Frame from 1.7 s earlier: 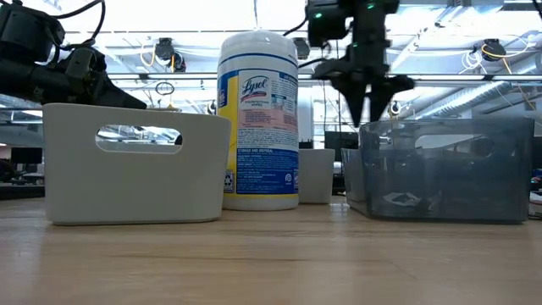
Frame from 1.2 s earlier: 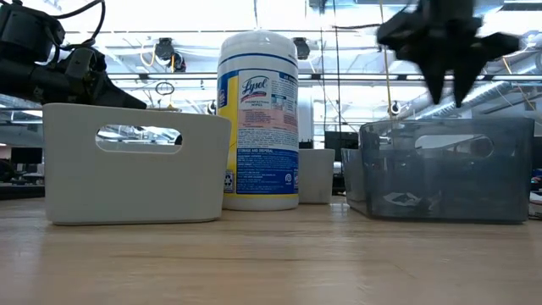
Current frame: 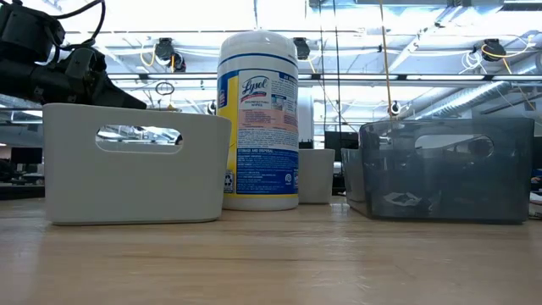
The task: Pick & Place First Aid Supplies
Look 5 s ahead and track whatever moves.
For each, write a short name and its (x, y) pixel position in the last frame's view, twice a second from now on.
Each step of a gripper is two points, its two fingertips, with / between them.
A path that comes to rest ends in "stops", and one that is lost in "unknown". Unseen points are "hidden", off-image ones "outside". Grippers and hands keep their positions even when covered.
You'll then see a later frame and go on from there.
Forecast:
beige bandage packet: hidden hidden hidden hidden hidden hidden (512, 94) (419, 100) (326, 106) hidden hidden
robot's right gripper: outside outside outside outside outside outside outside (455, 105)/(455, 105) (334, 106)/(334, 106) (292, 141)/(292, 141) (295, 153)/(296, 155)

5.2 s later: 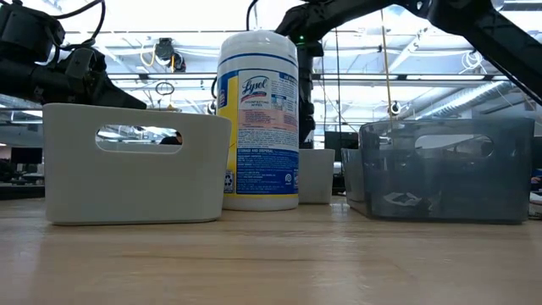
robot's right gripper: (294, 152)/(297, 156) (301, 148)/(306, 150) (327, 154)/(335, 155) (340, 156)/(349, 155) (348, 183)/(357, 182) (349, 194)/(356, 193) (352, 193)/(352, 193) (345, 166)/(346, 166) (336, 165)/(345, 165) (344, 190)/(353, 189) (345, 196)/(348, 196)

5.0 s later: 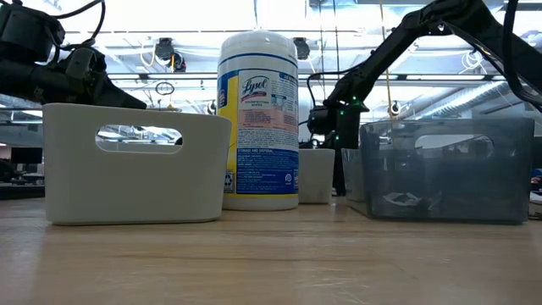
small white sachet: (340, 193) (338, 190) (342, 165) hidden (365, 119) (379, 88) (402, 133) (421, 172) (424, 184) (426, 196) (426, 196)
robot's right gripper: (345, 196)/(348, 196) (351, 194)/(351, 194) (358, 168)/(358, 168) (371, 145)/(371, 145) (377, 118)/(377, 118) (398, 88)/(398, 88) (418, 117)/(418, 117) (434, 168)/(434, 168) (440, 160)/(434, 165) (467, 125)/(454, 135) (509, 103)/(490, 114)

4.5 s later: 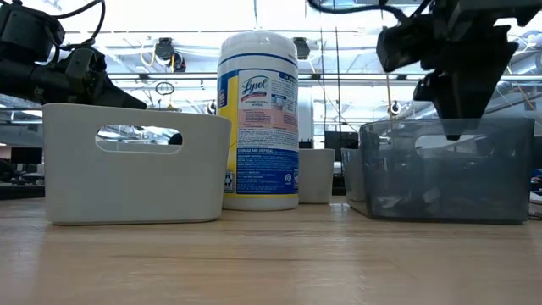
flat wipe packet: (538, 216) (538, 216) (538, 216) (538, 216) hidden hidden hidden (418, 123) (412, 151) (409, 186) (404, 195)
robot's right gripper: (467, 125)/(454, 135) (509, 103)/(490, 114) outside/(525, 152) outside outside outside outside (442, 97)/(442, 97) (424, 161)/(424, 161) (436, 154)/(417, 160) (400, 135)/(409, 141)

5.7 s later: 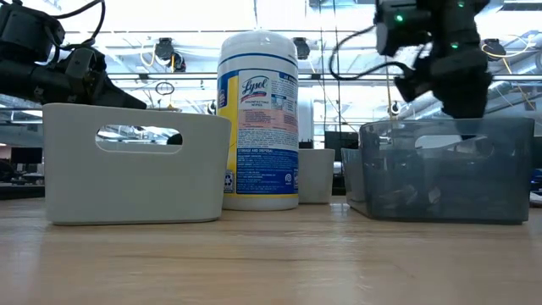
white gauze packet: (527, 198) (527, 198) (527, 198) (527, 198) (527, 198) (527, 198) (527, 198) (527, 198) (527, 200) (524, 199) (499, 165)
robot's right gripper: (470, 139)/(469, 142) (520, 154)/(517, 155) (517, 163)/(516, 163) (528, 182)/(526, 179) (537, 195)/(536, 193) (540, 193)/(540, 193) (530, 180)/(529, 179) outside/(540, 173) outside/(539, 183) (539, 185)/(539, 185) (518, 142)/(518, 142)

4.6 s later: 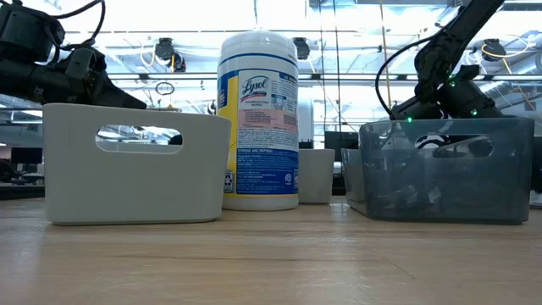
white gauze packet: (523, 198) (493, 157) (461, 121) (425, 116) (406, 144) (401, 178) (401, 191) stops
robot's right gripper: outside (506, 132)/(506, 132) (462, 106)/(462, 106) (430, 98)/(430, 98) (407, 136)/(407, 136) (406, 137)/(403, 140) (390, 116)/(393, 121) (405, 134)/(410, 135) (454, 149)/(467, 147) (473, 189)/(491, 186) (471, 200)/(484, 197)

